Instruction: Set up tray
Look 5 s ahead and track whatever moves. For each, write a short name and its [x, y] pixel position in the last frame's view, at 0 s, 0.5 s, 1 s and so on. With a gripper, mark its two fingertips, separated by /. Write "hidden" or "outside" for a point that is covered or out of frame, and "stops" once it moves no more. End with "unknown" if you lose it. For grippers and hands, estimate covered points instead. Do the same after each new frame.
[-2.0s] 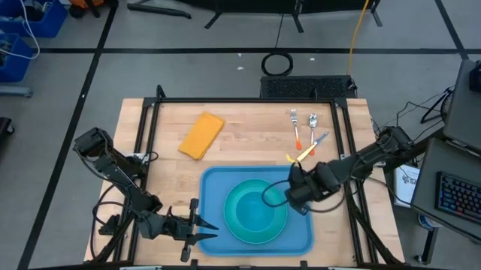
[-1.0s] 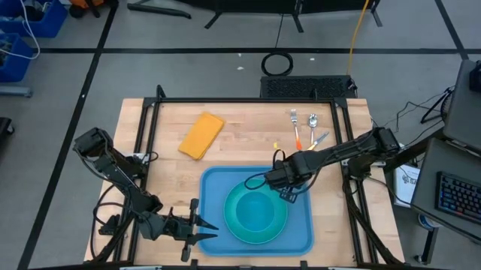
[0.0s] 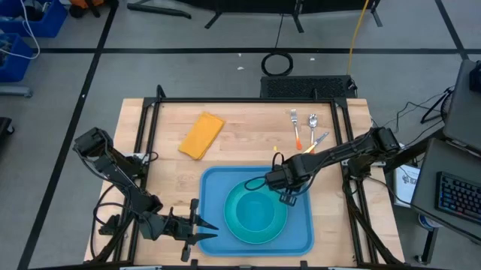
robot's left gripper: [219, 230]/[218, 236] [219, 230]/[218, 236] [219, 230]/[218, 236] [219, 230]/[218, 235] [219, 230]/[218, 235] [219, 230]/[218, 235] [219, 230]/[218, 235] [219, 230]/[218, 235] [219, 230]/[218, 235] [219, 218]/[219, 224] [215, 194]/[216, 199]
robot's right gripper: [294, 184]/[294, 184] [293, 184]/[293, 184] [296, 185]/[296, 185] [295, 186]/[295, 186] [292, 187]/[292, 187] [292, 188]/[292, 187] [292, 189]/[293, 186] [293, 191]/[296, 185] [293, 185]/[296, 180] [274, 191]/[275, 184] [278, 234]/[276, 225]

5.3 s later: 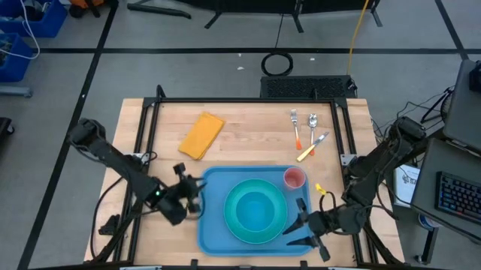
yellow napkin: [201, 136] [201, 136] [201, 136] [201, 136] [201, 136] [201, 136] [201, 136] [201, 136] [201, 136] [203, 142] [207, 153]
robot's left gripper: [205, 176]/[206, 181] [193, 159]/[194, 163] [197, 155]/[197, 159] [193, 155]/[193, 159] [191, 152]/[194, 164] [196, 154]/[197, 164] [197, 150]/[198, 158] [199, 154]/[199, 155] [198, 154]/[198, 154] [200, 157]/[201, 157] [204, 170]/[204, 170]
robot's right gripper: [287, 245]/[283, 236] [290, 248]/[285, 239] [290, 253]/[286, 244] stops

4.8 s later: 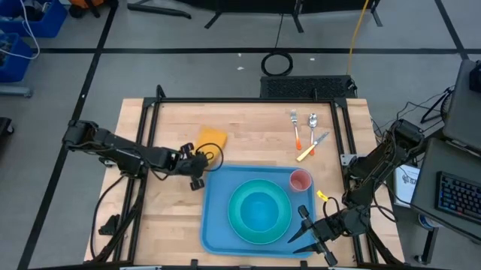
yellow napkin: [206, 149] [209, 160] [212, 170] [209, 181] [208, 190] [210, 197] [212, 203] [214, 208] stops
robot's left gripper: [204, 165]/[204, 165] [207, 175]/[207, 176] [208, 186]/[208, 186] [210, 198]/[210, 198] [213, 209]/[213, 209] [215, 218]/[215, 219] [218, 220]/[218, 221] [220, 224]/[219, 228] [219, 215]/[219, 219] [217, 212]/[217, 212] [217, 213]/[217, 213]

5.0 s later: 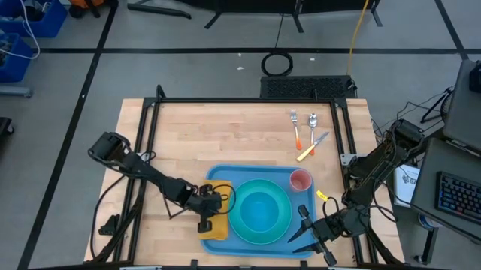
robot's left gripper: [217, 213]/[217, 213] [221, 211]/[222, 211] [222, 212]/[222, 212] [225, 209]/[225, 209] [226, 207]/[226, 207] [227, 208]/[227, 208] [227, 207]/[227, 207] [230, 210]/[230, 210] [231, 211]/[231, 211] [222, 208]/[222, 208] [220, 206]/[220, 206]

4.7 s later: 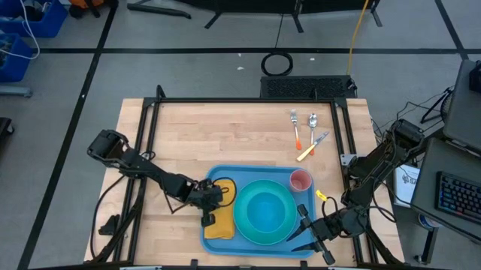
robot's left gripper: [219, 206]/[219, 206] [220, 205]/[220, 205] [222, 206]/[222, 206] [222, 205]/[222, 206] [221, 202]/[222, 204] [233, 203]/[233, 205] [234, 198]/[235, 201] [233, 191]/[234, 194] [227, 182]/[227, 184] [223, 184]/[223, 186] [223, 185]/[223, 187]
robot's right gripper: [291, 251]/[287, 242] [291, 251]/[287, 242] [291, 251]/[287, 242] [291, 251]/[287, 242] [291, 251]/[286, 242] [284, 239]/[281, 231] [271, 188]/[271, 184] [276, 141]/[276, 141] [263, 120]/[264, 119] [278, 101]/[278, 101] [284, 111]/[288, 109]

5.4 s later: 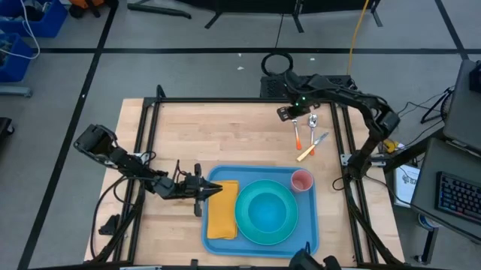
orange-handled fork: [296, 129] [296, 129] [296, 129] [296, 129] [296, 129] [296, 129] [296, 129] [291, 126] [282, 120] [257, 126] [241, 143]
robot's left gripper: [222, 187]/[222, 189] [222, 187]/[222, 190] [222, 188]/[222, 190] [222, 188]/[222, 190] [222, 188]/[222, 190] [222, 188]/[222, 190] [222, 188]/[222, 190] [222, 189]/[222, 191] [222, 189]/[222, 192] [219, 185]/[219, 187] [224, 173]/[225, 175]
robot's right gripper: [289, 119]/[295, 117] [295, 127]/[301, 124] [293, 129]/[299, 126] [294, 132]/[300, 130] [294, 132]/[299, 130] [294, 131]/[297, 129] [294, 130]/[295, 129] [291, 126]/[291, 126] [281, 118]/[281, 118] [257, 129]/[257, 129] [241, 147]/[241, 147]

